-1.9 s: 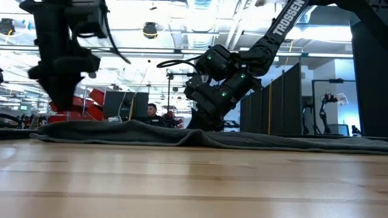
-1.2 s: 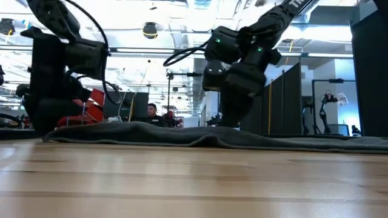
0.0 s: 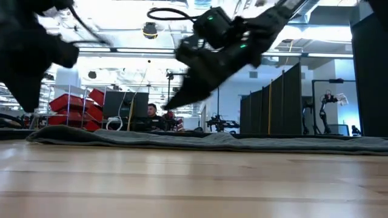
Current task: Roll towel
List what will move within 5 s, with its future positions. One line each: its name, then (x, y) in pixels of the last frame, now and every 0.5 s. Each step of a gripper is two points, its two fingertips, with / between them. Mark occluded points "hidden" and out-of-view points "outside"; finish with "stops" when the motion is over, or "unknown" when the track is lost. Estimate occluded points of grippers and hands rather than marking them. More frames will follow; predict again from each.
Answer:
left gripper: (28, 113)/(32, 112) (40, 122)/(47, 121) (52, 131)/(62, 130) (53, 137)/(65, 136) (47, 140)/(60, 140) (42, 142)/(55, 142) (39, 143)/(52, 143) (34, 143)/(47, 143) (54, 124)/(65, 121) (48, 127)/(55, 125) (38, 137)/(45, 136)
right gripper: (162, 108)/(166, 110) (143, 111)/(147, 113) (123, 114)/(127, 116) (118, 120)/(123, 122) (124, 129)/(128, 131) (117, 131)/(122, 133) (115, 130)/(122, 132) (100, 121)/(107, 123) (104, 124)/(109, 125) (99, 123)/(104, 124) (89, 99)/(93, 102)

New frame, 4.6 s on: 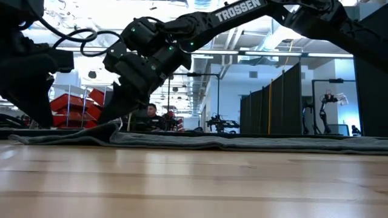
left gripper: (45, 128)/(51, 127) (36, 139)/(43, 139) (37, 133)/(44, 132) (39, 130)/(48, 129) (29, 145)/(44, 138) (27, 141)/(38, 137) (34, 128)/(40, 126) (24, 130)/(29, 129) (15, 135)/(21, 135) (44, 117)/(48, 116) (34, 124)/(38, 122)
right gripper: (98, 122)/(102, 124) (87, 93)/(90, 97) (89, 98)/(93, 102) (92, 102)/(96, 106) (92, 104)/(96, 107) (96, 104)/(100, 107) (115, 102)/(120, 105) (126, 111)/(130, 112) (133, 127)/(139, 128) (179, 110)/(184, 111) (182, 104)/(186, 106)

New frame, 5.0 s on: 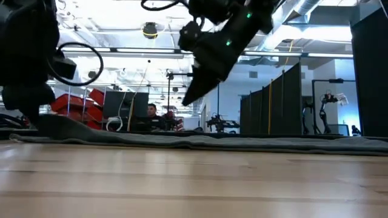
grey towel: (198, 142) (198, 142) (200, 142) (205, 142) (209, 142) (207, 143) (202, 142) (198, 142) (203, 142) stops
left gripper: (34, 124)/(38, 122) (33, 129)/(38, 128) (36, 128)/(41, 127) (50, 125)/(56, 124) (77, 136)/(85, 134) (79, 138)/(89, 137) (70, 138)/(81, 137) (110, 115)/(118, 113) (133, 138)/(139, 138) (122, 136)/(127, 136) (107, 134)/(111, 133)
right gripper: (182, 104)/(186, 106) (188, 127)/(192, 128) (195, 140)/(200, 141) (203, 136)/(208, 137) (210, 125)/(215, 125) (205, 133)/(211, 134) (208, 129)/(213, 130) (208, 105)/(212, 107) (190, 131)/(195, 133) (183, 138)/(192, 139) (174, 123)/(179, 125)

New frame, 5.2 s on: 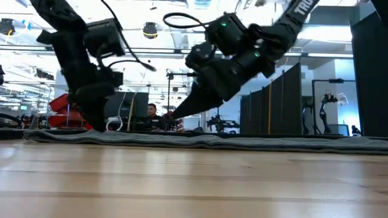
grey towel: (204, 142) (200, 142) (197, 142) (195, 142) (194, 142) (199, 142) (199, 142) (199, 142) (206, 141) stops
left gripper: (101, 133)/(105, 132) (99, 138)/(103, 137) (101, 137)/(105, 136) (105, 135)/(109, 134) (98, 134)/(104, 134) (91, 135)/(97, 134) (96, 137)/(100, 136) (100, 139)/(105, 139) (104, 139)/(109, 139) (116, 131)/(121, 130) (122, 132)/(127, 131)
right gripper: (170, 117)/(175, 119) (142, 137)/(149, 137) (134, 132)/(142, 134) (133, 122)/(139, 125) (137, 127)/(144, 129) (146, 137)/(156, 138) (146, 136)/(153, 138) (154, 136)/(161, 137) (173, 134)/(182, 135) (191, 117)/(197, 118) (226, 124)/(232, 126)

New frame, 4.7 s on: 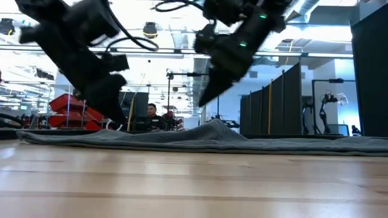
grey towel: (203, 141) (207, 144) (207, 145) (212, 144) (214, 144) (214, 144) (214, 144) (214, 144) (214, 143) (219, 142) (217, 142)
left gripper: (122, 125)/(127, 124) (121, 136)/(127, 136) (145, 120)/(151, 118) (142, 135)/(148, 134) (157, 112)/(161, 111) (168, 103)/(172, 101) (177, 100)/(182, 98) (186, 97)/(191, 95) stops
right gripper: (198, 105)/(202, 107) (244, 137)/(251, 138) (280, 108)/(286, 109) (311, 135)/(316, 136) (336, 120)/(342, 121) (343, 122)/(348, 123) (344, 132)/(350, 133) (346, 142)/(351, 143) (356, 147)/(363, 148) (379, 132)/(383, 133) (352, 133)/(359, 134)

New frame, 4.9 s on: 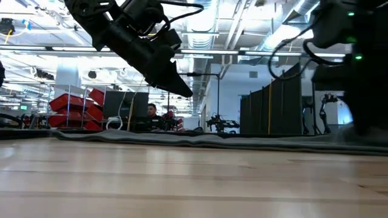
grey towel: (218, 142) (213, 141) (207, 140) (204, 140) stops
left gripper: (188, 97)/(193, 94) (189, 96)/(194, 93) (190, 95)/(195, 92) (189, 104)/(195, 101) (187, 119)/(194, 117) (185, 134)/(194, 133) (184, 140)/(193, 139) stops
right gripper: (358, 134)/(365, 134) (327, 132)/(335, 132) (296, 129)/(304, 130) (288, 129)/(296, 129) (295, 129)/(303, 130) (302, 130)/(309, 130) (304, 133)/(311, 133) (303, 139)/(310, 139) (303, 142)/(311, 141) stops

